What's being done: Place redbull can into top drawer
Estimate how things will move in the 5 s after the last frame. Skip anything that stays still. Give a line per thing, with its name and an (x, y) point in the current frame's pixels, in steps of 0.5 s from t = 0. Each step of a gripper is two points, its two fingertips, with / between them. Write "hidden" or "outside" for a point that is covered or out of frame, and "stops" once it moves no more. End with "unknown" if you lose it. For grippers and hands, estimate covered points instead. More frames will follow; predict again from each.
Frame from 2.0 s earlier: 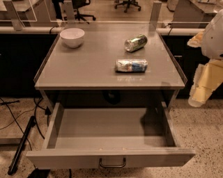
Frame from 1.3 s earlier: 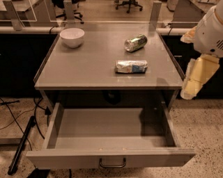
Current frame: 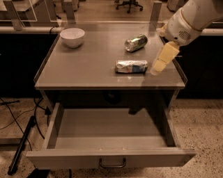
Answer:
silver and blue Red Bull can: (131, 66) (131, 66) (131, 66) (131, 66) (131, 66) (131, 66) (131, 66) (130, 65) (131, 66) (134, 67) (140, 71)
robot gripper with yellow fingers: (154, 73)/(159, 32) (144, 73)/(149, 35) (134, 72)/(140, 37) (132, 74)/(137, 40) (131, 78)/(137, 46) (131, 79)/(137, 53) (130, 75)/(134, 58) (130, 72)/(133, 59) (132, 72)/(134, 59) (135, 74)/(138, 60) (141, 78)/(144, 63)

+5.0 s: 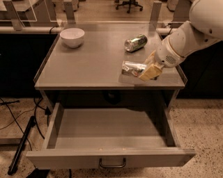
silver and blue Red Bull can: (140, 71) (143, 74) (148, 83) (142, 97) (133, 111) (129, 112) (125, 112) (121, 117) (117, 123) (115, 125) (115, 128)
robot gripper with yellow fingers: (141, 78)/(144, 63) (145, 83)/(147, 67) (150, 92)/(151, 74) (143, 107)/(145, 88) (133, 120)/(134, 103) (131, 120)/(131, 104) (126, 120)/(126, 104) (122, 125)/(122, 109) (118, 129)/(118, 115) (116, 132)/(117, 118) (115, 134)/(116, 120)

